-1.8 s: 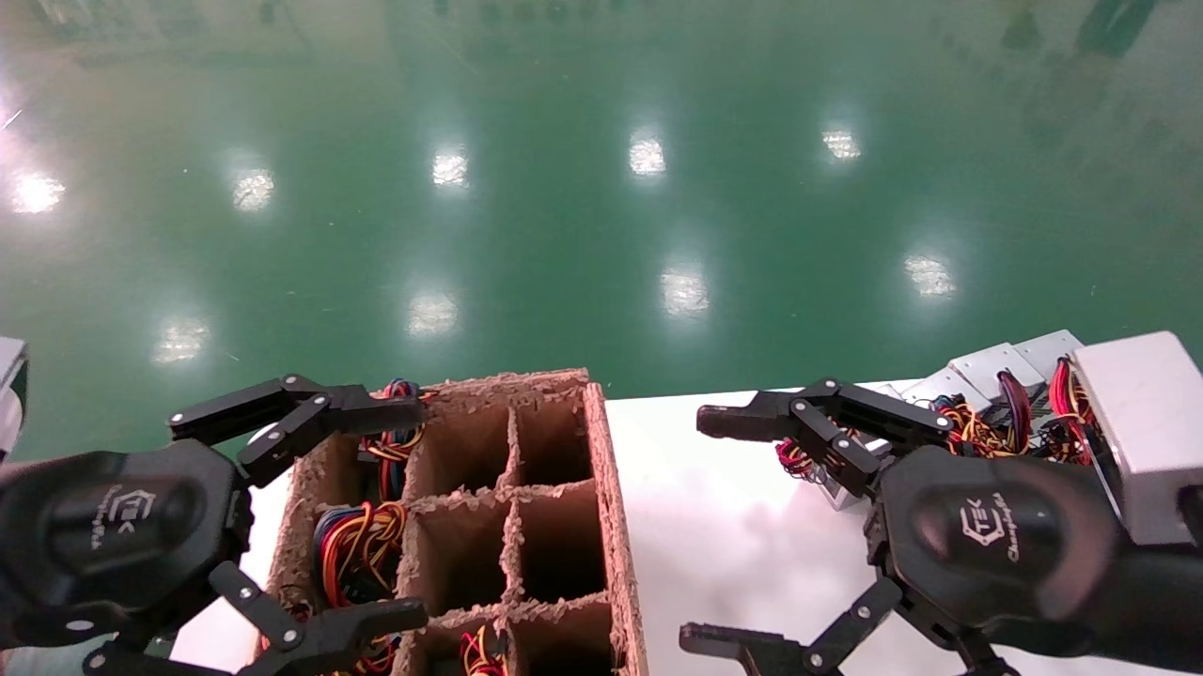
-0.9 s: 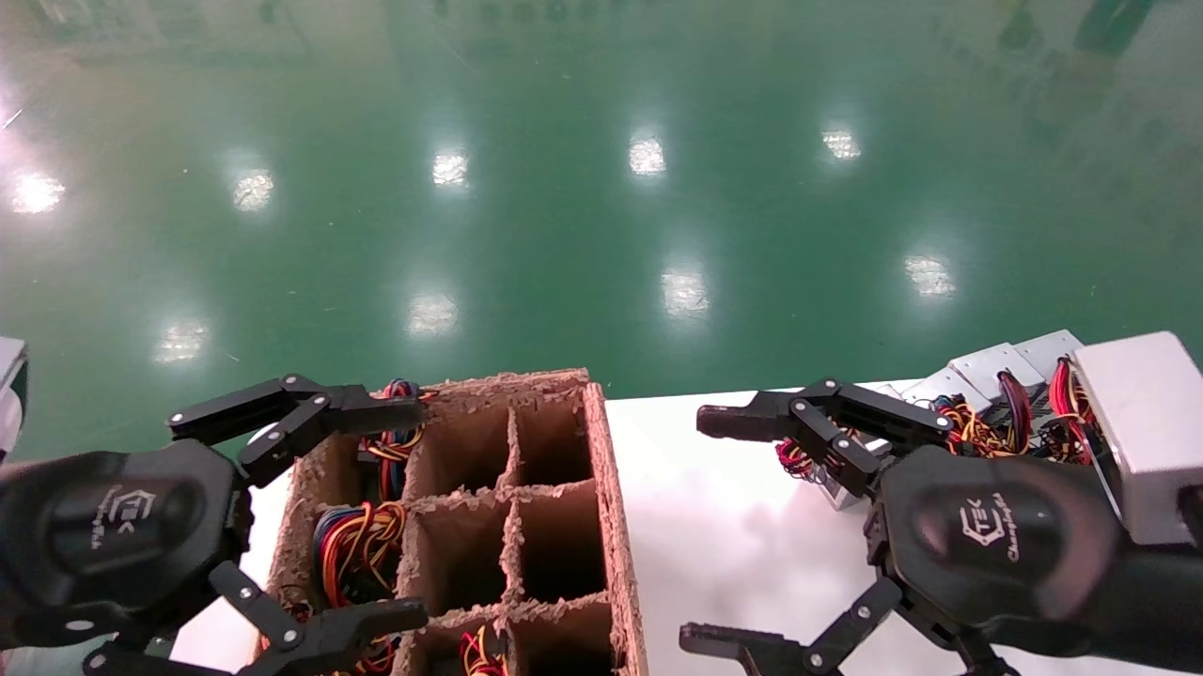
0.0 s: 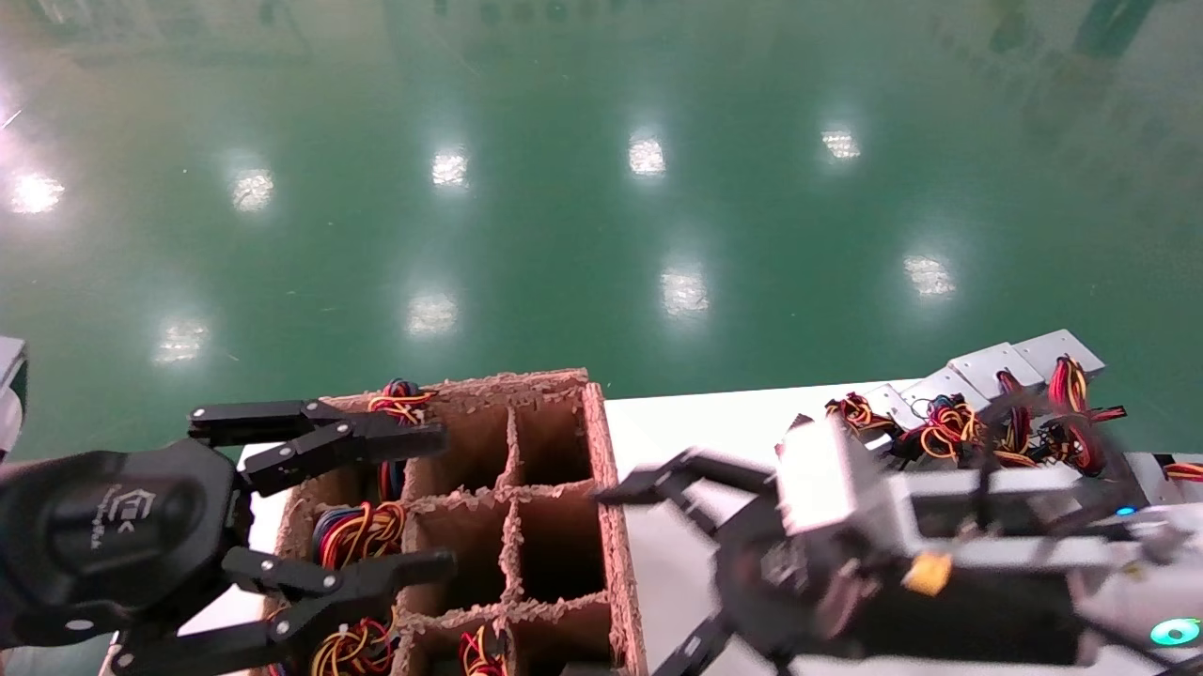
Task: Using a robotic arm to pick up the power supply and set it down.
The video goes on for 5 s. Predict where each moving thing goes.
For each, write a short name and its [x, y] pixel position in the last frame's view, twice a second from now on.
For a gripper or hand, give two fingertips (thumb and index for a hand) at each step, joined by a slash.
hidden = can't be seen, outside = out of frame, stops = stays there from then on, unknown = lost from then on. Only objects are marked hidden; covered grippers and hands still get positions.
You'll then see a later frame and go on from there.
grey power supply with coloured cables: hidden hidden hidden hidden hidden hidden hidden hidden hidden [470, 638] [635, 526]
robot's left gripper: [377, 593]/[376, 468] [391, 552]/[390, 498] [394, 529]/[394, 517] stops
robot's right gripper: outside/[605, 571] outside outside outside outside outside outside outside outside outside [734, 484]/[711, 433]

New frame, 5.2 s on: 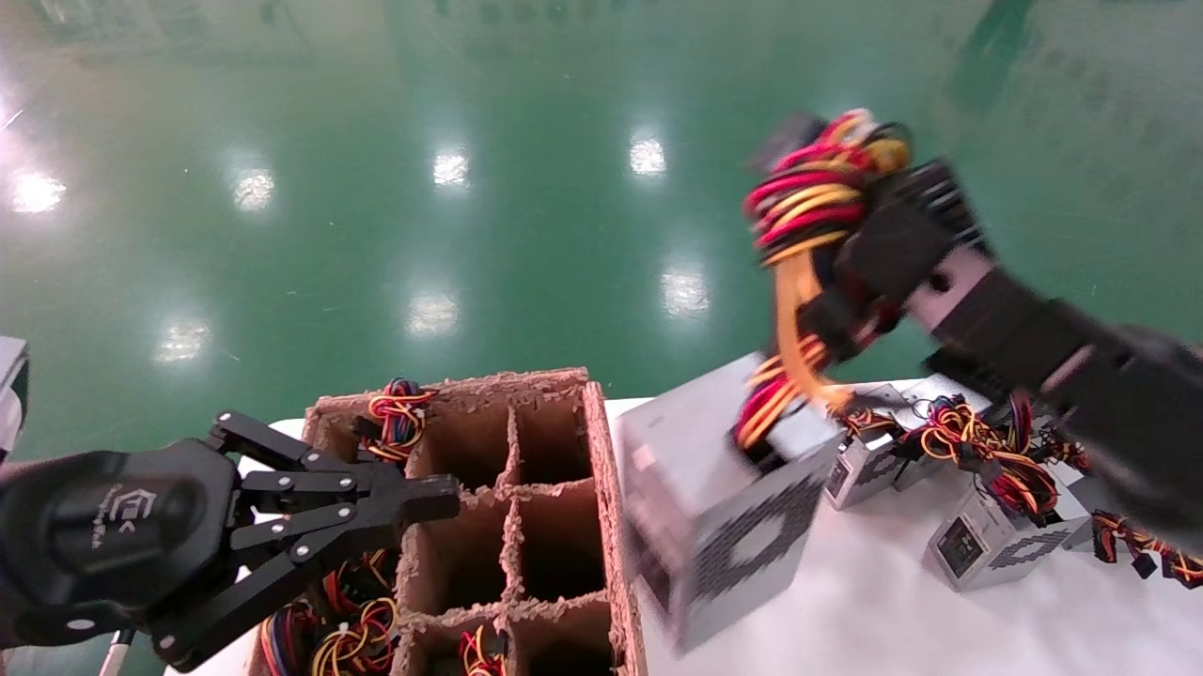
grey power supply with coloured cables: [744, 451] [801, 526] [846, 567] [891, 529] [893, 525] [900, 513] [912, 498] [906, 500] [897, 506] [886, 509] [882, 509]
hand on the left: outside outside outside outside outside outside outside [342, 41]/[338, 53] [179, 155]/[165, 167] outside outside
hand on the right: outside outside outside outside outside outside outside [477, 94]/[479, 109] [420, 76]/[427, 89] [283, 181]/[298, 192] [128, 304]/[145, 314]
robot's right gripper: [828, 373]/[809, 342] [884, 411]/[878, 398] [887, 474]/[888, 465] [930, 439]/[934, 435] [932, 431]/[938, 430] [949, 408]/[957, 408] [946, 399]/[954, 398] [940, 420]/[948, 418] [940, 426]/[947, 424] [936, 420]/[948, 415] [908, 401]/[927, 382]

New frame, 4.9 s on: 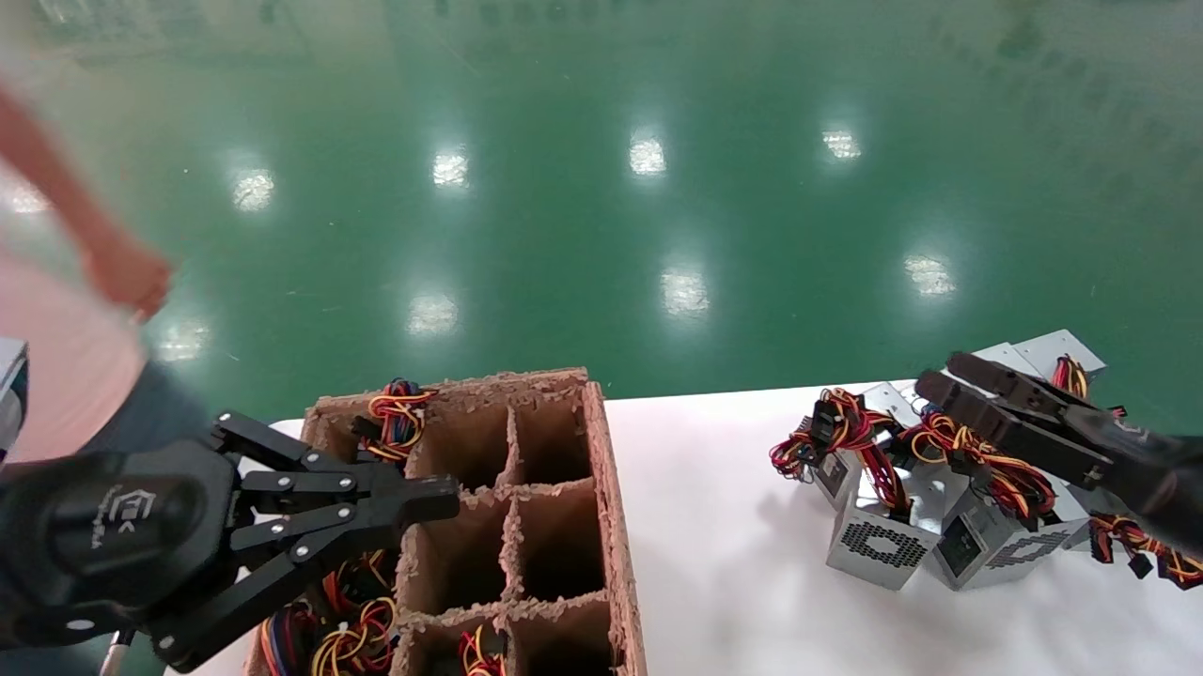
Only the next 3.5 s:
robot's left gripper: [394, 528]/[394, 519] [394, 528]/[394, 519] [394, 532]/[393, 515] [389, 561]/[388, 490] [372, 603]/[371, 462] [358, 625]/[360, 451] stops
robot's right gripper: [917, 402]/[935, 387] [862, 417]/[879, 379] [805, 461]/[816, 389] [753, 545]/[759, 426] [711, 661]/[711, 486] outside/[704, 500] [706, 674]/[706, 495] [707, 674]/[706, 494]

